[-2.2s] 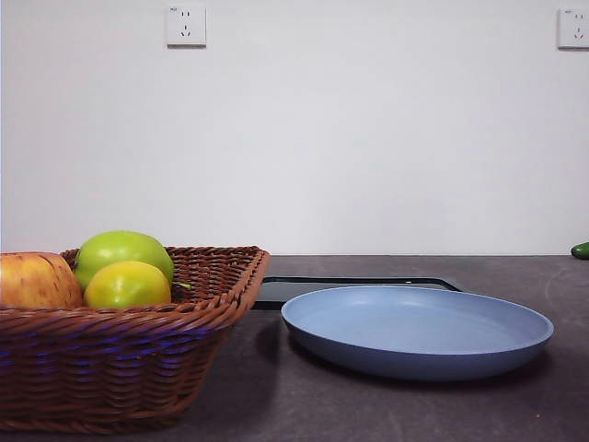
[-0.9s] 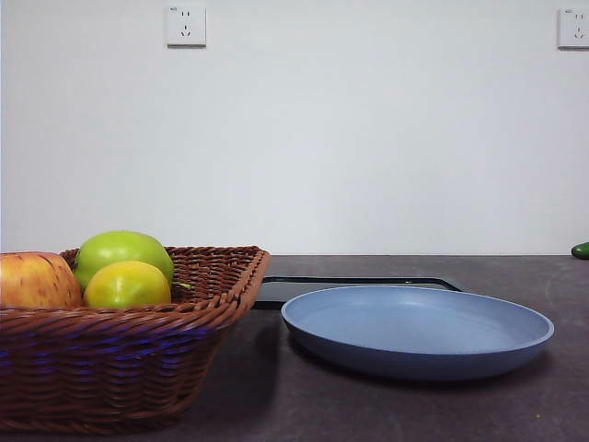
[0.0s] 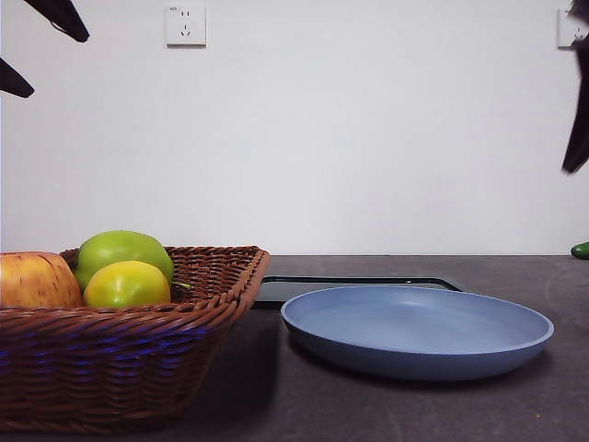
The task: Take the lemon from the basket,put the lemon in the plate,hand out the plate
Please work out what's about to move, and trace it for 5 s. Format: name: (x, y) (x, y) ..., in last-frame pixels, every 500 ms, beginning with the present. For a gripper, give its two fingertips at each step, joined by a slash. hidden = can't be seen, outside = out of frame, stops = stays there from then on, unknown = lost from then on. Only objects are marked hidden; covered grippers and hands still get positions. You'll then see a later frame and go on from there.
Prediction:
yellow-green lemon: (127, 296) (127, 296) (127, 296) (127, 296) (127, 296) (130, 294) (169, 246) (317, 100) (387, 175) (404, 190) (429, 187)
blue plate: (417, 331) (417, 331) (420, 324) (426, 259) (428, 175) (433, 175) (436, 191) (427, 224) (415, 216) (419, 224) (411, 216)
left gripper: (30, 93)/(86, 39) (39, 93)/(96, 34) (34, 98)/(93, 37) (46, 159)/(117, 104) (81, 261)/(169, 241) (90, 294)/(182, 299) (132, 261)/(213, 252) (290, 126)/(355, 95) (351, 184)/(433, 181) (365, 189)/(445, 175) outside
right gripper: (567, 171)/(587, 198) (516, 283)/(574, 304) (510, 316)/(547, 326) (524, 255)/(538, 263) (527, 176)/(540, 183) (531, 173)/(544, 182) (535, 187)/(548, 195) (528, 222)/(540, 229) (525, 212)/(537, 220) (526, 219)/(538, 225) (507, 208)/(519, 214)

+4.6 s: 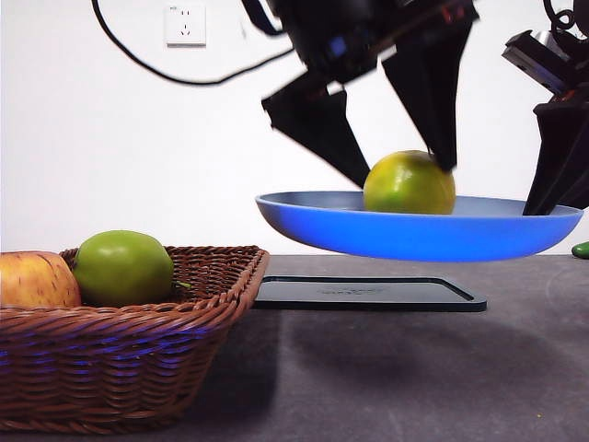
yellow-green lemon: (409, 192) (433, 187) (373, 252) (327, 264) (377, 266) (404, 267) stops
blue plate: (420, 226) (408, 215) (366, 269) (367, 281) stops
left gripper: (369, 188)/(448, 169) outside outside outside outside outside (58, 10)/(104, 0) (42, 14)/(89, 0) outside outside outside
right gripper: (526, 220)/(537, 227) (501, 206)/(512, 212) (441, 262)/(449, 267) (432, 272)/(452, 282) outside outside (509, 58)/(514, 63) (516, 70)/(522, 77) (523, 64)/(528, 70) (531, 44)/(536, 51) (535, 33)/(541, 40)

